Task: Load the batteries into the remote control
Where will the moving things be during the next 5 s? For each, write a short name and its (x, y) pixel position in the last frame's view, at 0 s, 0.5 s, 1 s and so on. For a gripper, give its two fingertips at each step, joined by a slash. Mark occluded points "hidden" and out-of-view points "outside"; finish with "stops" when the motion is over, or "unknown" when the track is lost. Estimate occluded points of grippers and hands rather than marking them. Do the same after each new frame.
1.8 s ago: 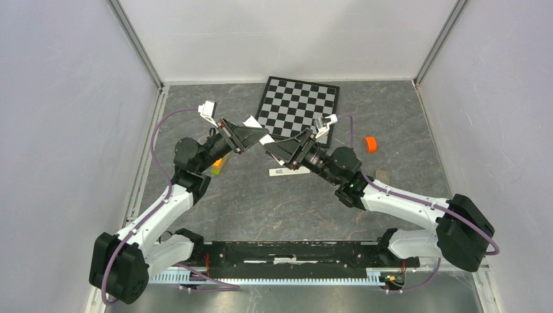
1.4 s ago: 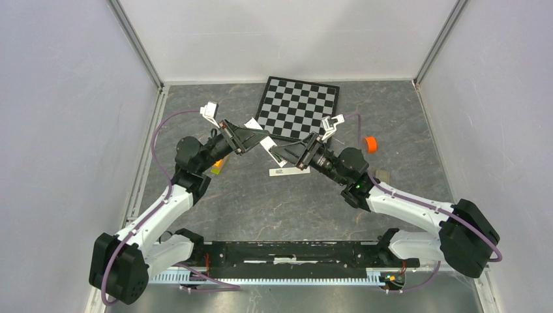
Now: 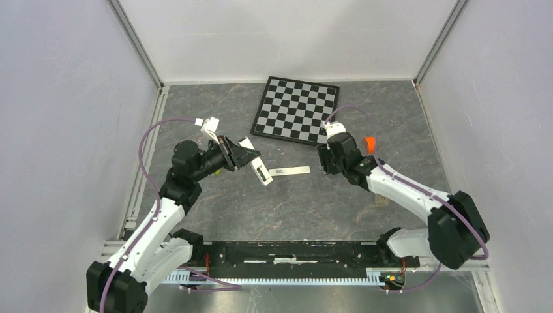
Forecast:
robot's right gripper: (323, 164)/(336, 160) (325, 170)/(333, 159) (325, 167)/(327, 161) (326, 164)/(327, 162) (329, 166)/(329, 166) (320, 165)/(320, 165) (286, 169)/(287, 169) (273, 175)/(274, 174) (272, 176)/(274, 174) (271, 175)/(272, 173) (266, 171)/(270, 167)

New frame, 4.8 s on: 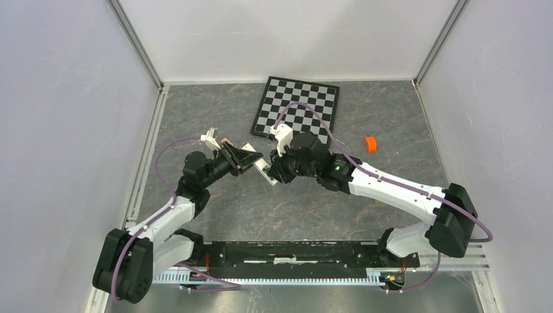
white remote control: (260, 164) (261, 163) (262, 162) (260, 154) (260, 151) (260, 151) (260, 151) (259, 150) (258, 147) (258, 152) (259, 152)
robot's left gripper: (261, 156)/(262, 154) (261, 154)/(262, 152) (262, 155)/(262, 152) (261, 147)/(260, 144) (260, 144)/(258, 140) (261, 144)/(259, 140) (261, 144)/(259, 140) (260, 142)/(258, 138) (260, 139)/(259, 136) (259, 144)/(260, 142) (259, 149)/(261, 147)
robot's right gripper: (269, 171)/(271, 170) (265, 171)/(271, 165) (272, 158)/(284, 151) (284, 163)/(297, 159) (277, 158)/(287, 155) (273, 158)/(282, 155) (273, 156)/(280, 155) (272, 154)/(278, 155) (272, 153)/(279, 155) (274, 157)/(289, 153) (255, 169)/(269, 150)

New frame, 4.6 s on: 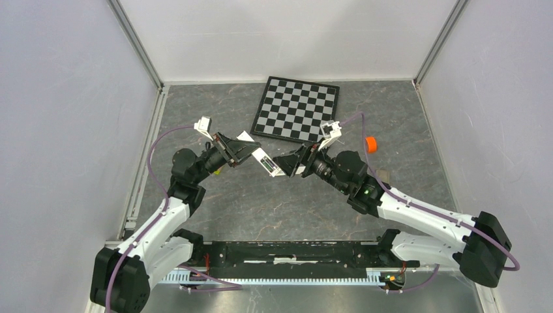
white remote control: (258, 153) (259, 151) (260, 150) (272, 168) (284, 188) stops
robot's left gripper: (259, 144)/(260, 143) (259, 149)/(261, 147) (258, 148)/(259, 146) (244, 154)/(254, 143) (236, 165)/(247, 152) (242, 173)/(252, 160) (246, 175)/(257, 162) (254, 170)/(264, 159) (262, 172)/(270, 166) (267, 171)/(273, 167) (270, 170)/(274, 167)
robot's right gripper: (274, 158)/(288, 152) (255, 171)/(269, 151) (264, 163)/(269, 157) (279, 173)/(282, 166) (295, 199)/(296, 193) (293, 195)/(293, 189) (296, 196)/(296, 187) (300, 184)/(304, 170) (308, 176)/(318, 174) (305, 172)/(315, 171) (303, 170)/(309, 169)

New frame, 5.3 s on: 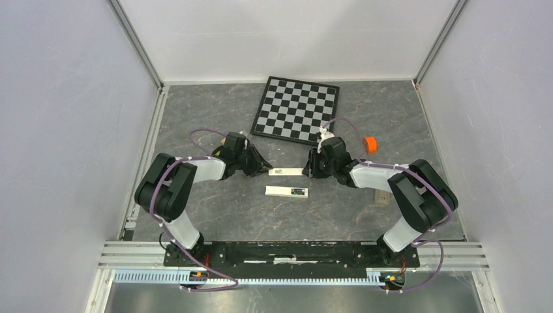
white battery cover: (288, 172) (286, 175) (287, 182) (294, 180) (296, 180) (296, 180) (296, 180) (296, 178) stops
robot's left gripper: (269, 169)/(272, 167) (267, 175)/(270, 172) (266, 176)/(269, 174) (270, 184)/(274, 182) (268, 179)/(277, 175) (267, 177)/(278, 172) (257, 170)/(272, 162) (247, 167)/(264, 158) (248, 169)/(265, 160) (256, 175)/(271, 167) (264, 175)/(277, 168)
robot's right gripper: (303, 172)/(308, 172) (301, 172)/(306, 172) (301, 183)/(307, 182) (300, 188)/(305, 187) (310, 186)/(320, 185) (309, 184)/(318, 173) (311, 187)/(315, 173) (310, 184)/(312, 174) (311, 181)/(312, 177) (311, 182)/(312, 178) (308, 178)/(309, 174)

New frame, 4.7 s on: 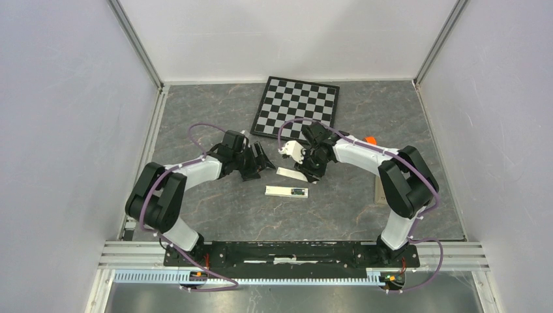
white battery cover: (296, 176) (292, 174) (289, 174) (289, 175) (293, 164) (296, 154) (291, 156) (282, 148) (286, 142) (286, 147) (285, 148)
robot's left gripper: (261, 176)/(275, 168) (270, 172)/(281, 166) (278, 173)/(280, 171) (282, 168)/(282, 168) (286, 149)/(286, 149) (288, 149)/(288, 149) (285, 143)/(288, 150) (262, 138)/(275, 135) (261, 143)/(272, 131) (274, 143)/(276, 137) (276, 143)/(276, 142)
robot's right gripper: (310, 180)/(311, 176) (304, 180)/(305, 175) (300, 180)/(301, 176) (299, 180)/(304, 167) (308, 159)/(321, 153) (302, 166)/(307, 153) (299, 167)/(299, 167) (289, 153)/(289, 153) (302, 150)/(302, 150) (296, 152)/(296, 152) (295, 153)/(295, 153)

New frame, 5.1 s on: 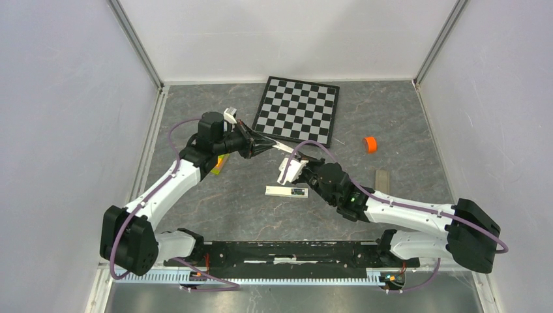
white battery cover: (285, 148) (284, 146) (283, 146) (284, 148) (284, 150) (286, 157) (289, 185) (287, 189) stops
robot's left gripper: (275, 143)/(275, 143) (273, 145)/(273, 145) (270, 139)/(270, 139) (271, 143)/(271, 143) (271, 146)/(271, 146) (263, 151)/(271, 147) (250, 177)/(262, 170) (252, 186)/(261, 180) (255, 188)/(263, 183) (257, 193)/(266, 188) (259, 194)/(268, 189)
robot's right gripper: (295, 152)/(295, 152) (294, 164)/(305, 146) (299, 152)/(315, 143) (298, 158)/(303, 156) (298, 156)/(300, 155) (298, 161)/(298, 161) (300, 187)/(300, 187) (297, 188)/(297, 188) (299, 189)/(299, 189) stops

